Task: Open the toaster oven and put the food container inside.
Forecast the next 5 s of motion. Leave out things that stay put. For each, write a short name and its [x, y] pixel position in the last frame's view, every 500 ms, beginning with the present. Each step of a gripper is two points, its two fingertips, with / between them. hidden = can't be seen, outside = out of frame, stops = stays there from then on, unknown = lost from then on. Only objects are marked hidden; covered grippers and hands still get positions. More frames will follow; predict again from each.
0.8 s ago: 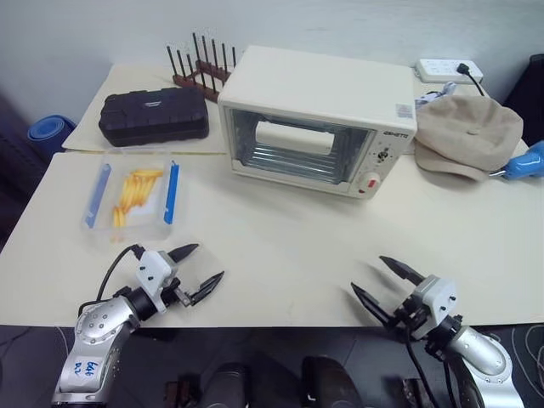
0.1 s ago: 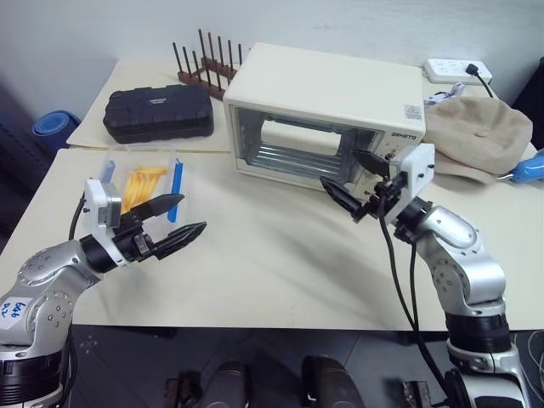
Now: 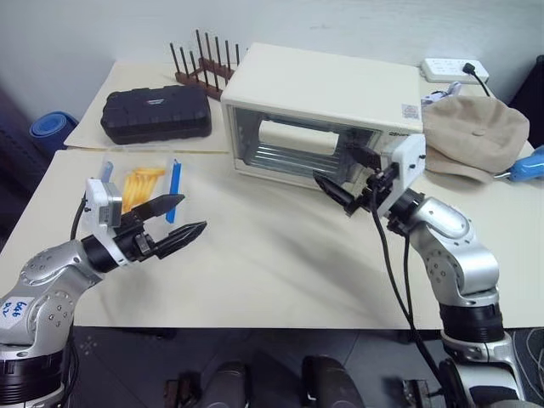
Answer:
clear food container with fries: [136, 193] [136, 193] [136, 193] [136, 193] [137, 191] [140, 186] [144, 180] [149, 177] [149, 170] [209, 180] [273, 191]
glass toaster oven door: [297, 150] [290, 167] [283, 184] [284, 206] [285, 215] stops
left gripper: [185, 196]/[207, 223] [200, 163]/[211, 176] [225, 140]/[228, 143] [245, 193]/[247, 196] [230, 215]/[233, 220] [179, 211]/[182, 216] [128, 207]/[132, 212] [133, 195]/[136, 201] [117, 189]/[120, 193] [171, 174]/[173, 178] [235, 160]/[236, 163]
right gripper: [313, 172]/[346, 146] [301, 210]/[330, 177] [293, 247]/[317, 206] [346, 262]/[372, 225] [358, 253]/[385, 216] [336, 249]/[359, 207] [314, 246]/[332, 199] [310, 243]/[331, 198] [311, 242]/[333, 198] [335, 252]/[361, 213] [354, 258]/[385, 223]

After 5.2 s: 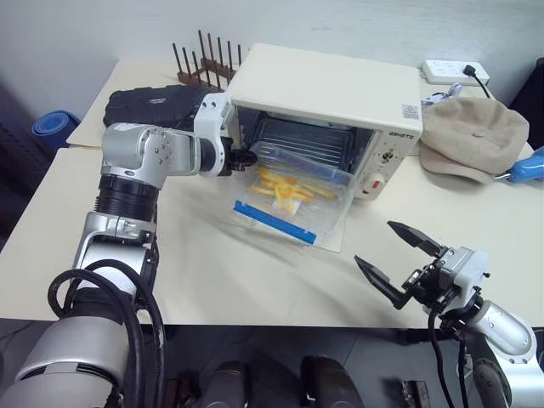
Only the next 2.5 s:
clear food container with fries: [292, 194] [284, 192] [307, 172] [301, 147] [295, 146] [295, 146]
left gripper: [256, 156]/[257, 159] [205, 180]/[208, 188] [274, 195]/[275, 197] [273, 164]/[276, 168] [246, 175]/[253, 190] [201, 184]/[213, 216]
right gripper: [354, 256]/[387, 222] [320, 291]/[332, 264] [320, 224]/[322, 222] [325, 190]/[327, 187] [328, 207]/[330, 204] [331, 231]/[332, 229]

